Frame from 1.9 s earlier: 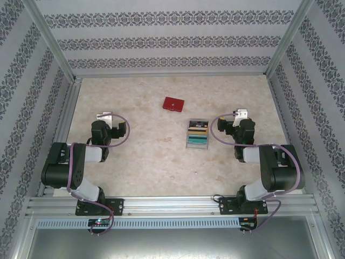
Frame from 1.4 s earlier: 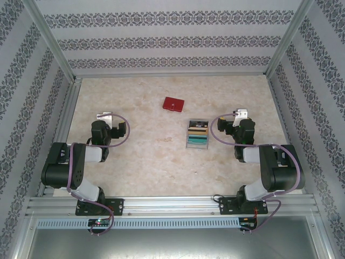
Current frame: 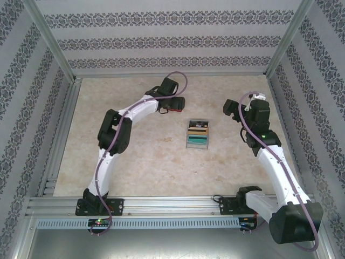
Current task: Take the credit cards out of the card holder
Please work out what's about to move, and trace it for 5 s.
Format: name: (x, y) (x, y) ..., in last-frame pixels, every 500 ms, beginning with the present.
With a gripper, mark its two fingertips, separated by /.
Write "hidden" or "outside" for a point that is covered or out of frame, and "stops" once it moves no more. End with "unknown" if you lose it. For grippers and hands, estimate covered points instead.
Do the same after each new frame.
red card holder: (173, 105) (162, 117) (150, 129) (141, 139) (140, 140) (138, 140) (138, 141) (143, 143) stops
robot's left gripper: (167, 102)/(180, 104) (165, 99)/(180, 102) (151, 114)/(165, 116) (132, 137)/(149, 134) (140, 126)/(144, 125) (132, 129)/(134, 128) (131, 136)/(132, 136) (134, 153)/(136, 152) (112, 144)/(128, 134) (106, 147)/(123, 138) (106, 148)/(123, 139)
robot's right gripper: (229, 102)/(248, 109) (224, 106)/(242, 111) (214, 103)/(232, 107) (187, 108)/(206, 107) (161, 132)/(167, 130) (145, 146)/(146, 146) (144, 149)/(145, 148) (154, 138)/(157, 138) (144, 134)/(150, 133) (141, 138)/(147, 136) (139, 143)/(145, 140)

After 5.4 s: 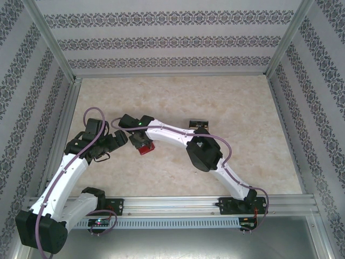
red card holder: (143, 143) (143, 143) (143, 143) (140, 145) (130, 149) (133, 147) (136, 146) (141, 145) stops
robot's left gripper: (106, 148)/(123, 139) (106, 148)/(124, 139) (107, 149)/(124, 140) (115, 149)/(126, 142) (134, 146)/(134, 146) (125, 140)/(128, 138) (114, 142)/(127, 133) (122, 146)/(131, 139) (129, 148)/(135, 143) (133, 149)/(139, 144) (141, 145)/(148, 140)
robot's right gripper: (140, 143)/(146, 140) (140, 140)/(146, 137) (144, 142)/(148, 140) (144, 141)/(144, 141) (138, 142)/(139, 142) (137, 136)/(138, 136) (138, 135)/(138, 135) (162, 137)/(163, 137) (160, 137)/(161, 137) stops

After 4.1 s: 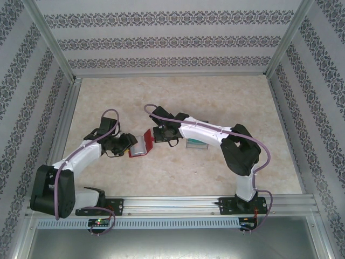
red card holder: (141, 145) (142, 144) (142, 144) (144, 144) (146, 144) (147, 145) (148, 145) (148, 144) stops
robot's left gripper: (130, 148)/(136, 143) (134, 149)/(140, 144) (142, 145)/(149, 139) (150, 140)/(157, 136) (153, 140)/(160, 135) (150, 138)/(157, 133) (139, 137)/(148, 131) (136, 145)/(146, 140) (137, 148)/(146, 142) (141, 145)/(151, 139) (143, 144)/(154, 137)
robot's right gripper: (160, 137)/(161, 137) (159, 138)/(160, 138) (159, 138)/(160, 138) (162, 140)/(168, 140) (161, 139)/(165, 139) (157, 146)/(158, 146) (159, 146)/(160, 146) (163, 148)/(165, 148) stops

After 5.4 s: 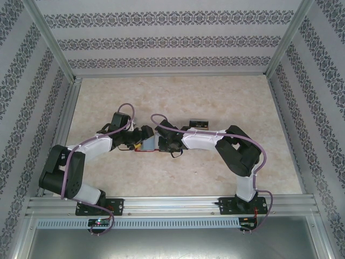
robot's left gripper: (143, 143)/(154, 135) (139, 141)/(151, 135) (139, 143)/(151, 137) (138, 143)/(151, 137) (139, 143)/(151, 137) (141, 143)/(153, 136) (142, 141)/(154, 134) (135, 143)/(148, 137) (137, 143)/(150, 137) (139, 144)/(152, 138) (143, 143)/(154, 135)

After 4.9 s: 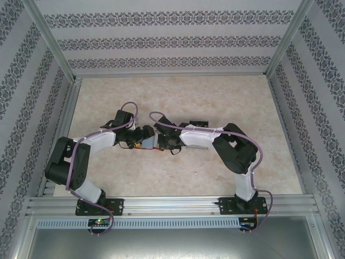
robot's left gripper: (142, 143)/(154, 135) (144, 142)/(156, 134) (151, 139)/(160, 131) (150, 138)/(160, 130) (144, 138)/(151, 134) (136, 141)/(143, 136) (136, 144)/(143, 139) stops
robot's right gripper: (163, 146)/(165, 146) (163, 145)/(165, 146) (162, 146)/(165, 146) (167, 145)/(170, 146) (160, 142)/(162, 142) (160, 144)/(164, 144) (159, 142)/(165, 142) (157, 140)/(163, 139) (157, 142)/(164, 142) (152, 142)/(158, 142) (157, 140)/(163, 141)

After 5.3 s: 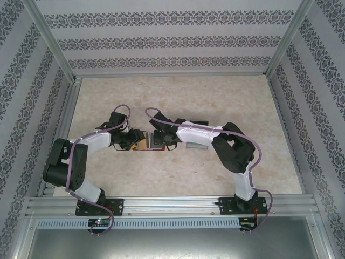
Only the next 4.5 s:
robot's left gripper: (137, 144)/(144, 139) (137, 144)/(144, 139) (137, 144)/(144, 139) (136, 145)/(144, 139) (135, 145)/(143, 138) (128, 144)/(137, 138) (135, 140)/(142, 134) (139, 141)/(147, 136) stops
robot's right gripper: (158, 140)/(164, 141) (158, 142)/(164, 142) (150, 140)/(157, 140) (148, 139)/(156, 138) (147, 139)/(152, 138) (141, 139)/(146, 139) (150, 140)/(155, 140) (157, 143)/(162, 143) stops

